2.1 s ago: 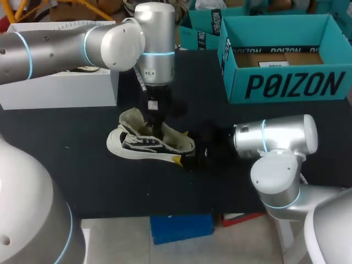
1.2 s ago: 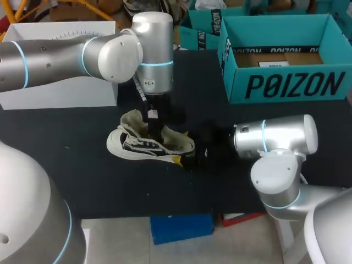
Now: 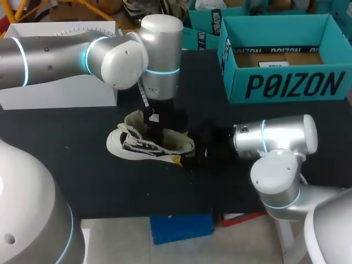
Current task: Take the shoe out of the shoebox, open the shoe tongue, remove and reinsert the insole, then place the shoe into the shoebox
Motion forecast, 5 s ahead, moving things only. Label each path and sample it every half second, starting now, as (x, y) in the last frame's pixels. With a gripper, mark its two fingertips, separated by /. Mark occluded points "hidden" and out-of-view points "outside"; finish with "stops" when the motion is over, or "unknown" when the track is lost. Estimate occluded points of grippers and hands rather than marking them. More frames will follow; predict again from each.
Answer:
robot's left gripper: (158, 152)/(155, 156) (154, 153)/(153, 157) (145, 154)/(144, 158) (144, 148)/(142, 154) (146, 148)/(146, 149) (144, 148)/(144, 148) (141, 144)/(141, 144) (142, 137)/(142, 137) (151, 130)/(151, 130) (153, 129)/(153, 129) (154, 129)/(154, 129)

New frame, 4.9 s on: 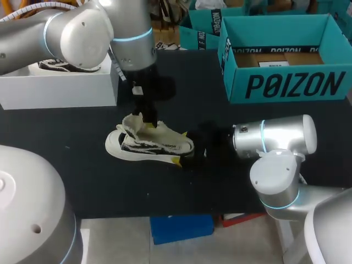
robot's left gripper: (154, 129)/(154, 129) (157, 139)/(157, 139) (158, 146)/(158, 146) (156, 154)/(156, 154) (156, 157)/(156, 157) (156, 156)/(155, 158) (156, 155)/(154, 160) (154, 154)/(152, 161) (151, 153)/(151, 160) (147, 152)/(147, 158) (147, 150)/(147, 156)

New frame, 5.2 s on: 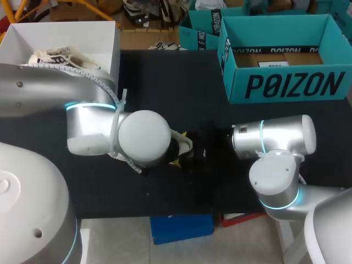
robot's left gripper: (148, 155)/(148, 156) (148, 156)/(148, 156) (149, 158)/(149, 158) (150, 157)/(150, 158) (150, 154)/(150, 155) (149, 152)/(149, 153) (149, 150)/(149, 151) (148, 148)/(147, 148) (146, 148)/(146, 148) (156, 140)/(154, 150) (167, 146)/(164, 155)

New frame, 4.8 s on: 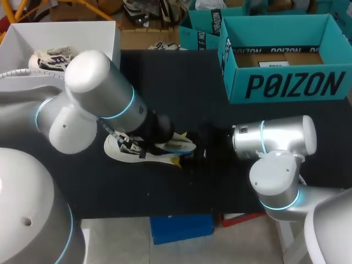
blue and cream insole: (156, 145) (156, 145) (156, 144) (156, 144) (156, 143) (158, 136) (158, 127) (157, 122) (156, 121) (162, 103) (163, 86)
robot's left gripper: (166, 146)/(163, 155) (171, 146)/(168, 155) (177, 147)/(174, 155) (181, 147)/(179, 153) (177, 151)/(177, 153) (176, 137)/(176, 140) (171, 112)/(171, 115) (163, 109)/(162, 111) (163, 109)/(162, 111) (165, 86)/(164, 89) (160, 59)/(160, 61)

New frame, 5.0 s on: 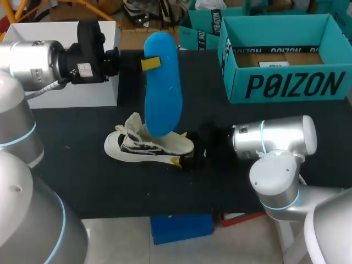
blue and cream insole: (163, 86) (157, 90) stops
robot's left gripper: (160, 59)/(160, 61) (150, 59)/(149, 59) stops
robot's right gripper: (171, 159)/(177, 142) (171, 159)/(177, 142) (171, 159)/(177, 142) (183, 154)/(190, 133) (190, 143)/(192, 122) (191, 136)/(191, 113) (188, 135)/(187, 112) (183, 134)/(182, 111) (180, 136)/(178, 113) (179, 135)/(179, 112) (188, 136)/(190, 114)

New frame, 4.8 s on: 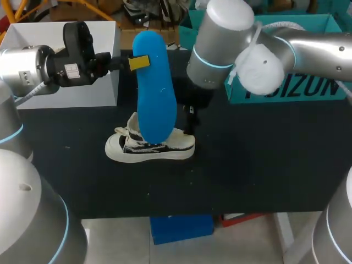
robot's right gripper: (184, 135)/(185, 113) (191, 137)/(193, 115) (192, 140)/(195, 119) (190, 144)/(193, 122) (191, 145)/(194, 123) (193, 142)/(196, 119) (195, 136)/(197, 114) (189, 133)/(188, 110) (182, 130)/(180, 108) (173, 132)/(171, 110) (163, 133)/(161, 112)

